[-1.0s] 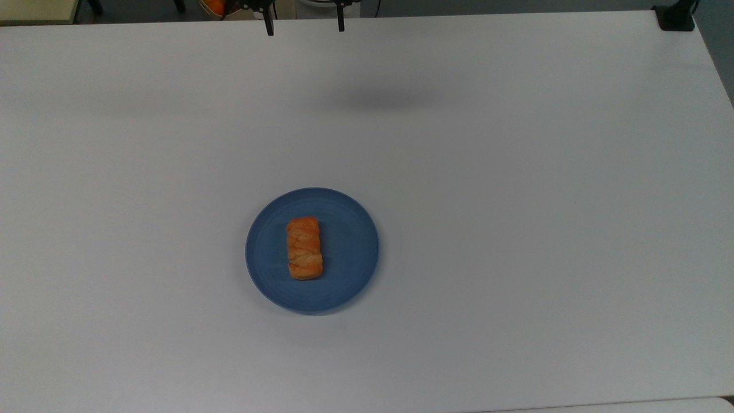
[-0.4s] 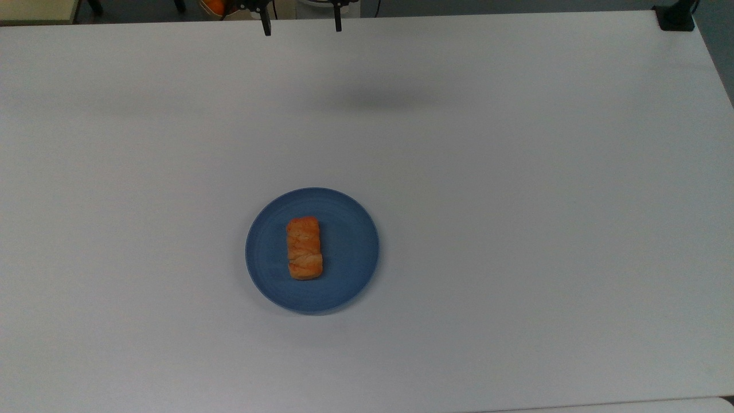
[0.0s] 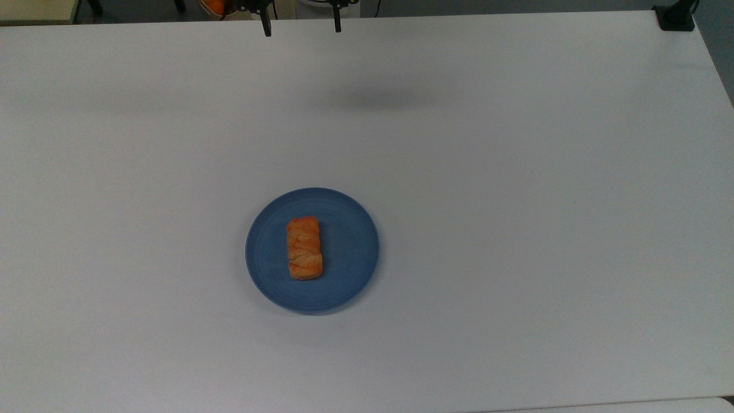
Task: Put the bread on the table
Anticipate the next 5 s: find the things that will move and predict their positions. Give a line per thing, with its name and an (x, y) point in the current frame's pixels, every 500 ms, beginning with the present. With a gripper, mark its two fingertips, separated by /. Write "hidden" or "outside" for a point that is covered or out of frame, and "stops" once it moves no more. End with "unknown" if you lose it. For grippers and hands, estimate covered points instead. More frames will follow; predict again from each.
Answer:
golden bread pastry: (304, 248) (304, 248) (304, 248) (304, 248) (304, 248) (302, 249) (297, 250) (260, 211) (182, 121) (138, 99) (111, 105)
gripper: (271, 33)/(335, 30) (274, 70)/(336, 65) (258, 140)/(320, 137) (259, 210)/(316, 208) (269, 242)/(323, 239) (278, 250)/(319, 248) (291, 251)/(302, 251) (254, 213)/(266, 213) (178, 121)/(191, 120) (128, 87)/(140, 86) (94, 100)/(105, 98)

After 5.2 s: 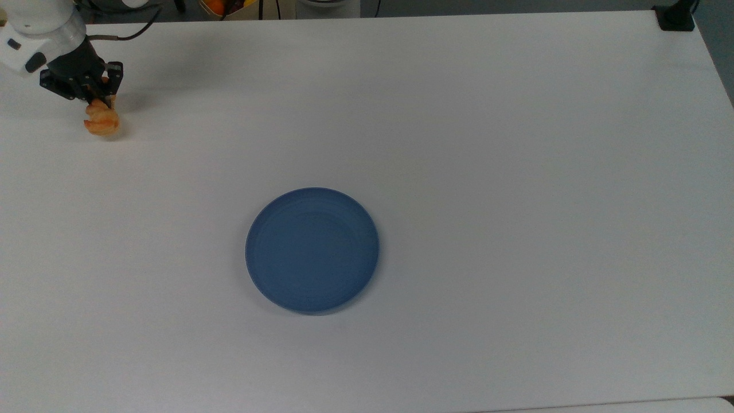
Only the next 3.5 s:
gripper: (94, 108)/(105, 107) (94, 119)/(112, 118) (79, 116)/(128, 112) (68, 91)/(120, 92) (63, 32)/(115, 40) outside/(191, 2) outside (297, 9)/(360, 13)

